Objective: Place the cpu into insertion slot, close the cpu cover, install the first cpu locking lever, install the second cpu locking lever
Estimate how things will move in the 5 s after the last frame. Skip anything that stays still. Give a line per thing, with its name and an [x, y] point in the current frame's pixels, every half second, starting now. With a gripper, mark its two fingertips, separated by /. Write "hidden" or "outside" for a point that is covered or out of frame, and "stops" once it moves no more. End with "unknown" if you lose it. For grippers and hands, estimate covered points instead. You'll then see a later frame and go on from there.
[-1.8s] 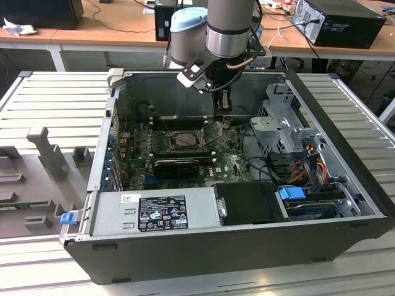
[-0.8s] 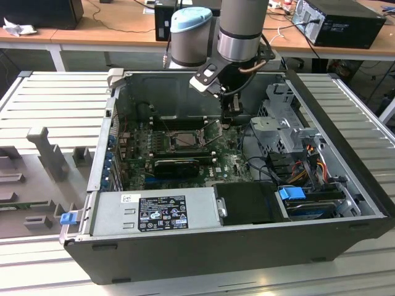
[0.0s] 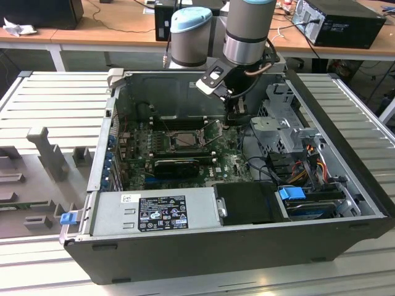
gripper: [228, 127]/[228, 126] [227, 129]/[227, 129] [227, 129]/[226, 129] [226, 129]/[226, 129] [225, 129]/[225, 129] [225, 129]/[225, 129] [224, 129]/[224, 129] stops

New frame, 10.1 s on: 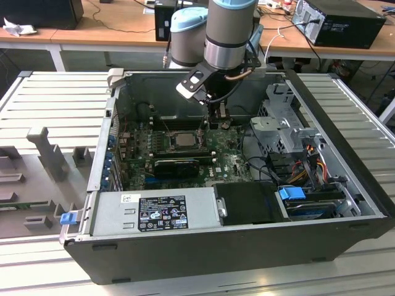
metal CPU socket cover: [203, 128] [202, 128] [199, 129] [192, 134] [186, 138] stops
gripper: [212, 130]/[212, 129] [210, 130]/[210, 130] [209, 130]/[209, 130] [206, 130]/[206, 130] [204, 130]/[204, 130] [201, 133]/[201, 133] [195, 135]/[195, 134] [190, 135]/[190, 135] [186, 135]/[186, 135] [183, 135]/[182, 135] [182, 134]/[182, 134]

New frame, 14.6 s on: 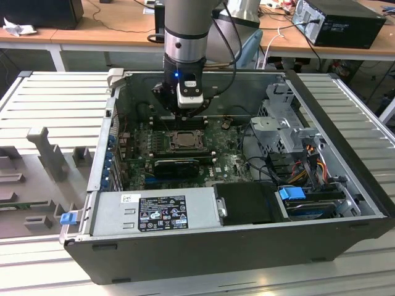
gripper: [179, 128]/[179, 128] [179, 128]/[179, 128] [179, 128]/[178, 128] [179, 128]/[179, 128] [181, 127]/[181, 127] [182, 126]/[182, 126] [176, 125]/[175, 125] [169, 123]/[169, 123] [166, 123]/[166, 123] [162, 124]/[162, 124] [157, 124]/[157, 124]

